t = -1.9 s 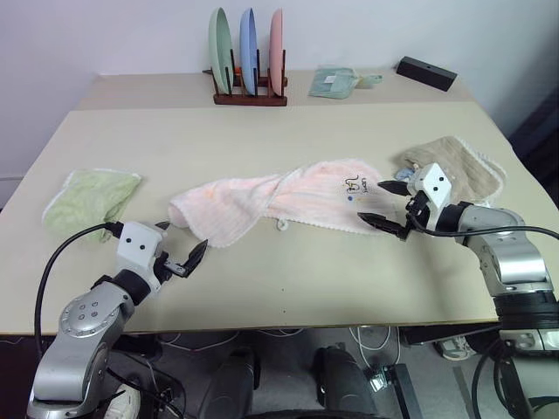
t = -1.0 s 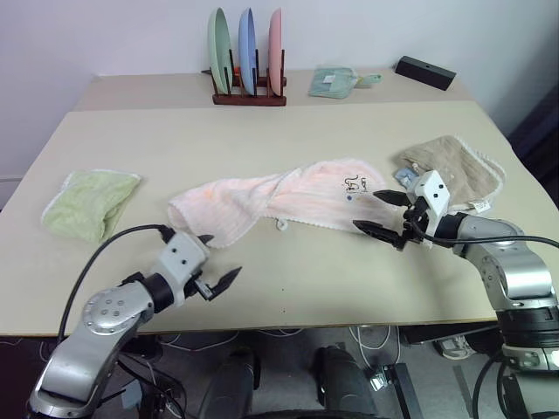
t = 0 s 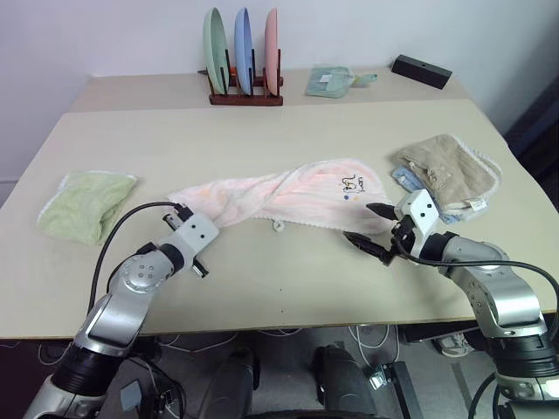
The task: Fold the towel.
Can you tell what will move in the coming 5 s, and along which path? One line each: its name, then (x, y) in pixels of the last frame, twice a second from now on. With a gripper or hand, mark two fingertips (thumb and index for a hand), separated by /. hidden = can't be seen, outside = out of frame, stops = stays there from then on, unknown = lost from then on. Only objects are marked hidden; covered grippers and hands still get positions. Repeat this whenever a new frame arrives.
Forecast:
pink towel: (283, 198) (258, 212) (256, 213) (264, 225) (269, 230) (271, 230) (271, 230) (271, 230) (271, 230) (272, 228) (274, 194)
left gripper: (210, 226)/(214, 230) (151, 241)/(157, 245) (153, 239)/(158, 244) (169, 233)/(174, 237) (177, 232)/(183, 236) (182, 234)/(187, 239) (187, 237)/(192, 240) (188, 235)/(193, 239) (192, 235)/(197, 238) (192, 233)/(197, 236) (177, 181)/(183, 185)
right gripper: (365, 205)/(342, 232) (367, 177)/(345, 207) (353, 186)/(336, 205) (350, 234)/(340, 244) (365, 205)/(353, 221) (362, 186)/(350, 205) (339, 189)/(328, 207) (337, 203)/(335, 206) (359, 187)/(340, 208) (355, 190)/(346, 198) (366, 148)/(362, 153)
human hand: outside outside outside outside outside (552, 140)/(549, 143) (524, 125)/(521, 133) (522, 122)/(520, 130) stops

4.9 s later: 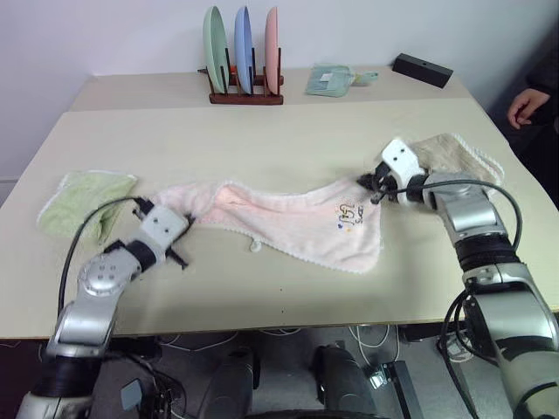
pink towel: (279, 220) (255, 88) (265, 156) (275, 224) (275, 222) (276, 219) (272, 216) (273, 217) stops
left gripper: (190, 214)/(196, 218) (126, 47)/(131, 50) (138, 134)/(143, 138) (151, 222)/(155, 226) (169, 210)/(173, 213) (176, 203)/(183, 208) (137, 185)/(171, 186) (152, 188)/(186, 195) (172, 192)/(204, 213) (161, 187)/(196, 207) (151, 183)/(188, 201)
right gripper: (359, 177)/(355, 182) (396, 29)/(390, 38) (396, 115)/(391, 123) (397, 202)/(392, 209) (385, 197)/(381, 203) (382, 194)/(377, 200) (414, 175)/(390, 197) (406, 230)/(383, 250) (361, 237)/(358, 230) (367, 235)/(364, 228) (373, 233)/(370, 226)
human hand: (520, 120)/(517, 128) outside outside (514, 119)/(511, 127) (512, 117)/(510, 126) (513, 117)/(510, 126) (517, 113)/(518, 121) (514, 116)/(512, 125) (510, 117)/(509, 125) stops

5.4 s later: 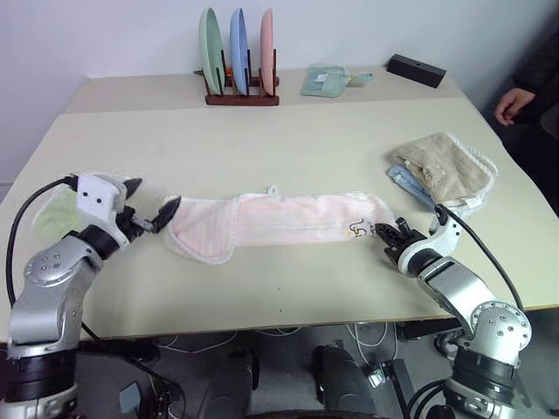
pink towel: (273, 223) (272, 222) (269, 221) (266, 219) (262, 221) (282, 218) (296, 217) (270, 220) stops
left gripper: (142, 179)/(182, 196) (195, 226)/(211, 243) (207, 243)/(210, 246) (161, 204)/(168, 205) (134, 186)/(157, 183) (164, 174)/(186, 178) (230, 224)/(248, 239) (229, 242)/(246, 257) (231, 247)/(248, 264) (225, 248)/(244, 262) (219, 249)/(241, 260)
right gripper: (377, 231)/(375, 224) (373, 231)/(372, 225) (371, 231)/(369, 225) (370, 231)/(369, 225) (371, 231)/(369, 225) (393, 217)/(391, 211) (383, 207)/(380, 205) (318, 222)/(312, 234) (307, 218)/(297, 244) (320, 199)/(310, 219) (321, 188)/(310, 203)

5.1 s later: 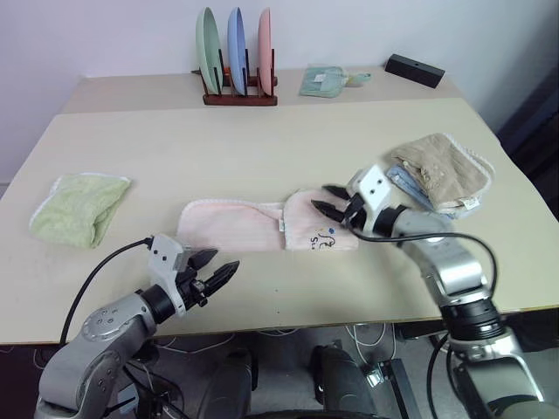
pink towel: (269, 223) (269, 223) (269, 223) (247, 214) (254, 215) (264, 218) (264, 220) (266, 223) (266, 223) (270, 221) (279, 219)
left gripper: (218, 250)/(240, 260) (202, 243)/(219, 244) (194, 234)/(195, 229) (177, 191)/(179, 186) (242, 206)/(245, 206) (285, 227)/(299, 244) (271, 222)/(288, 242) (262, 214)/(269, 222) (214, 196)/(231, 197) (218, 210)/(233, 200) (251, 223)/(256, 213)
right gripper: (321, 186)/(310, 200) (310, 189)/(297, 225) (293, 207)/(284, 253) (298, 208)/(288, 253) (325, 199)/(311, 241) (343, 192)/(326, 230) (330, 195)/(319, 219) (298, 212)/(292, 222) (305, 196)/(289, 216) (304, 187)/(285, 225) (298, 196)/(282, 239)

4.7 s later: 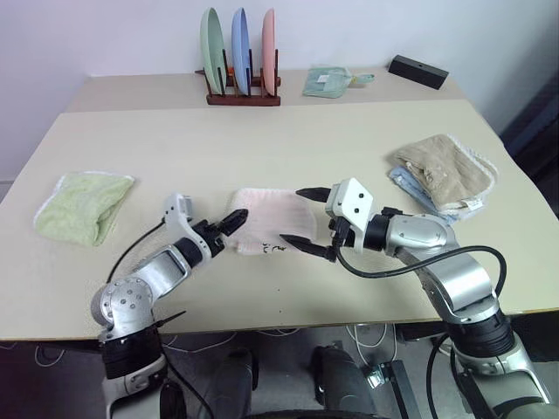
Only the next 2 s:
pink towel: (272, 221) (284, 217) (212, 211) (140, 204) (86, 197)
left gripper: (239, 226)/(248, 209) (259, 222)/(262, 216) (171, 222)/(170, 211) (83, 223)/(77, 206) (26, 190)/(20, 169)
right gripper: (295, 192)/(279, 234) (300, 199)/(284, 242) (307, 197)/(291, 237) (314, 194)/(298, 233) (327, 182)/(307, 218)

